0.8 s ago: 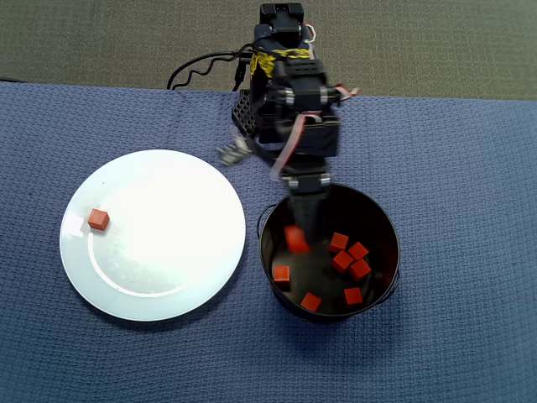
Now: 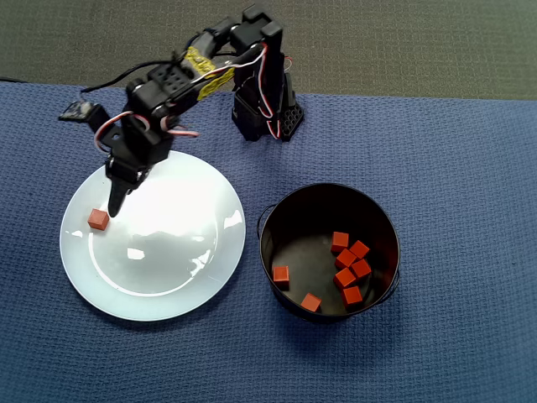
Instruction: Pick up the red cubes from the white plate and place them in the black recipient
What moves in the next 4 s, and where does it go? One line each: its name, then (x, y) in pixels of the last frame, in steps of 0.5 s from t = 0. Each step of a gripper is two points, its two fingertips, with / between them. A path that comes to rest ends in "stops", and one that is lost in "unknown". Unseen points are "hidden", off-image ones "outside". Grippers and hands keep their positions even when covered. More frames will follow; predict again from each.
red cube: (98, 219) (98, 219) (98, 219) (100, 220) (149, 213) (257, 238) (323, 279) (336, 287) (336, 287)
red cube: (281, 275) (281, 275) (281, 275) (281, 275) (281, 275) (281, 271) (281, 261) stops
red cube: (310, 302) (310, 302) (310, 302) (310, 302) (310, 302) (315, 303) (325, 304) stops
gripper: (126, 199)/(118, 210) (111, 212)/(103, 225) (104, 217)/(98, 228) (102, 217)/(101, 219) (139, 207)/(137, 209) (294, 223)/(299, 236) (213, 209)/(210, 221) (219, 188)/(219, 189) (251, 187)/(251, 188)

